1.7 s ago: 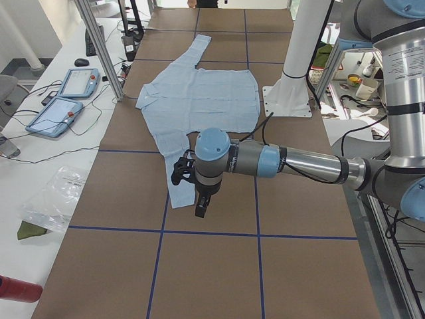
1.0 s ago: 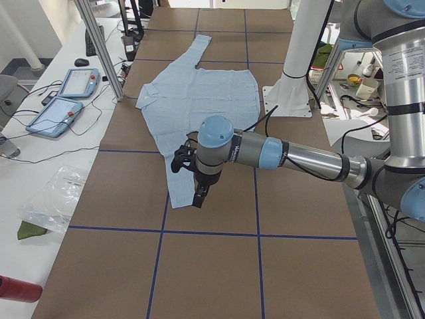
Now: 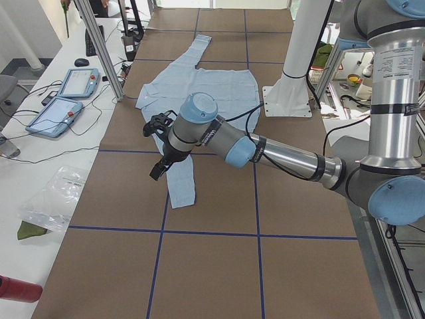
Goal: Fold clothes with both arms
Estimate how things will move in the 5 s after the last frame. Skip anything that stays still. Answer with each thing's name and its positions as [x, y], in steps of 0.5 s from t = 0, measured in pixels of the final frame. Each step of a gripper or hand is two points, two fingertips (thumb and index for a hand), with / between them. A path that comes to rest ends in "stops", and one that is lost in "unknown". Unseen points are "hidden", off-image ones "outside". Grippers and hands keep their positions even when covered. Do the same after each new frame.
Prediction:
human hand on the left: outside outside [21, 24]/[20, 27] [17, 27]/[16, 30] [9, 33]/[8, 36] [14, 37]/[11, 40] [27, 39]/[24, 43] [38, 43]/[36, 47] [26, 59]/[24, 63] [28, 60]/[25, 64] [30, 60]/[28, 64]
human hand on the right: outside outside [57, 24]/[61, 28] [53, 22]/[57, 26] [45, 18]/[49, 21] [46, 17]/[50, 21] [56, 20]/[59, 23] [64, 23]/[68, 26] [61, 34]/[65, 37] outside outside
robot's right gripper: [210, 1]/outside [201, 13]/[199, 8] [195, 28]/[194, 24] [197, 35]/[196, 30] [200, 38]/[199, 33] [200, 39]/[199, 35] [198, 37]/[198, 37] [191, 35]/[191, 35] [181, 45]/[181, 45] [177, 64]/[177, 64] [178, 83]/[179, 83]

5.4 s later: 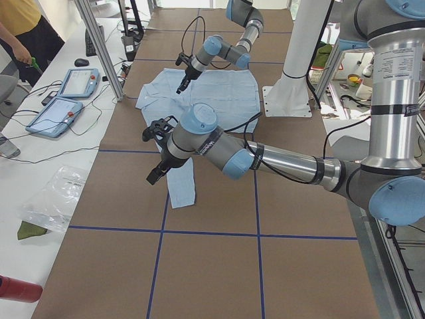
human hand on the left: [32, 60]/[29, 64] [37, 48]/[34, 52] [36, 42]/[34, 46] [26, 47]/[23, 52] outside outside outside outside outside outside outside
human hand on the right: outside outside [65, 23]/[68, 26] [58, 27]/[62, 30] [49, 30]/[53, 33] [39, 33]/[43, 37] [32, 35]/[35, 39] [33, 32]/[37, 36] [15, 37]/[20, 41] outside outside
robot's left gripper: [152, 181]/[170, 166] [151, 181]/[169, 165] [149, 197]/[167, 182] [166, 207]/[179, 189] [176, 210]/[184, 193] [186, 205]/[190, 192] [190, 203]/[194, 190] [191, 203]/[195, 190] [192, 203]/[195, 192] [193, 199]/[193, 197] [192, 187]/[192, 186]
robot's right gripper: [177, 96]/[179, 92] [173, 95]/[177, 87] [169, 71]/[172, 63] [178, 39]/[178, 32] [187, 19]/[184, 13] [189, 16]/[187, 11] [191, 16]/[188, 11] [192, 16]/[189, 11] stops

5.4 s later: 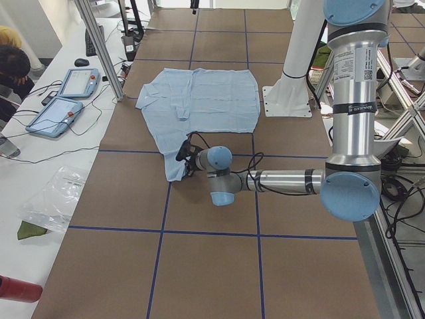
light blue shirt: [197, 109] [198, 105] [199, 103] stops
robot's left gripper: [184, 154]/[184, 154] [172, 105]/[172, 105] [178, 71]/[178, 71] [185, 68]/[185, 68] [197, 75]/[197, 71] [199, 76]/[203, 64] [201, 84]/[207, 73] [210, 108]/[215, 95] [226, 128]/[229, 115] [240, 133]/[241, 121] [247, 131]/[247, 126]
robot's right gripper: [194, 15]/[192, 10] [194, 15]/[192, 10] [194, 15]/[192, 10] [194, 16]/[192, 10] [194, 16]/[192, 10] [193, 18]/[192, 13] [201, 35]/[201, 30] [223, 51]/[224, 45] [232, 57]/[232, 51] stops

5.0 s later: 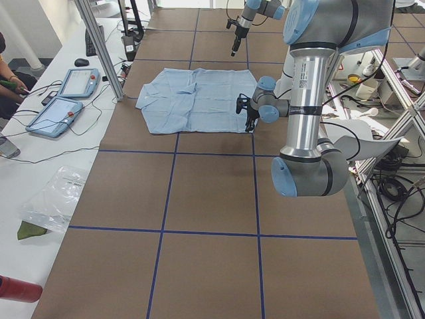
robot's left gripper: [247, 131]/[247, 126] [250, 133]/[250, 127] [251, 133]/[251, 128] [252, 132]/[252, 127] [251, 128]/[251, 128] [250, 124]/[250, 124] [248, 121]/[248, 121] stops
robot's right gripper: [232, 57]/[233, 51] [232, 57]/[233, 51] [232, 57]/[233, 51] [232, 57]/[233, 51] [232, 57]/[233, 51] [235, 57]/[236, 52] [241, 61]/[242, 56] [244, 66]/[244, 63] [246, 69]/[246, 66] [246, 72]/[246, 69] [247, 72]/[247, 70]

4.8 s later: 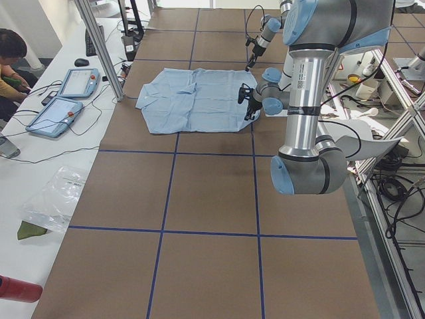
light blue shirt: [200, 101] [200, 101] [200, 100] [202, 98] [206, 94] [203, 97] [200, 100] [198, 100] [196, 100] stops
robot's left gripper: [246, 120]/[246, 120] [246, 120]/[246, 120] [246, 119]/[246, 119] [248, 112]/[248, 112] [262, 87]/[262, 87] [243, 81]/[243, 81] [206, 87]/[206, 87] [184, 94]/[184, 94] [171, 114]/[171, 114] [169, 120]/[169, 120] [171, 118]/[177, 110]
robot's right gripper: [246, 72]/[246, 70] [247, 72]/[247, 71] [247, 72]/[247, 72] [250, 65]/[250, 65] [259, 45]/[259, 45] [250, 39]/[250, 39] [224, 38]/[224, 38] [201, 42]/[201, 42] [187, 56]/[187, 56] [184, 60]/[184, 60] [183, 59]/[184, 57]

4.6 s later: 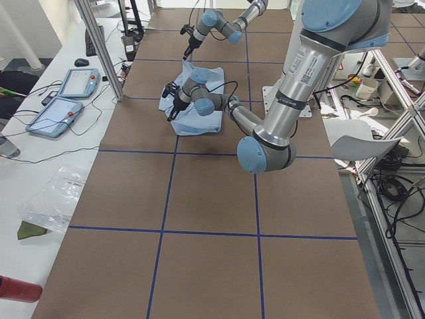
light blue shirt: [194, 100] [194, 101] [194, 101] [194, 102] [194, 101] [193, 103] [189, 112] [182, 118] [173, 124] [170, 125] [167, 126]
robot's left gripper: [169, 120]/[169, 120] [173, 118]/[179, 109] [197, 125]/[203, 113] [212, 131]/[215, 118] [216, 131]/[218, 122] [218, 124]/[218, 123] [188, 135]/[188, 134] [133, 134]/[133, 133] [118, 128]/[120, 126] [124, 134]/[134, 124] [124, 149]/[137, 138]
robot's right gripper: [184, 60]/[184, 60] [183, 59]/[185, 56] [183, 58]/[188, 52] [183, 57]/[188, 52] [183, 57]/[188, 52] [184, 58]/[188, 52] [185, 59]/[189, 54] [188, 61]/[191, 56] [190, 64]/[194, 59] [183, 77]/[189, 71] [174, 96]/[180, 86]

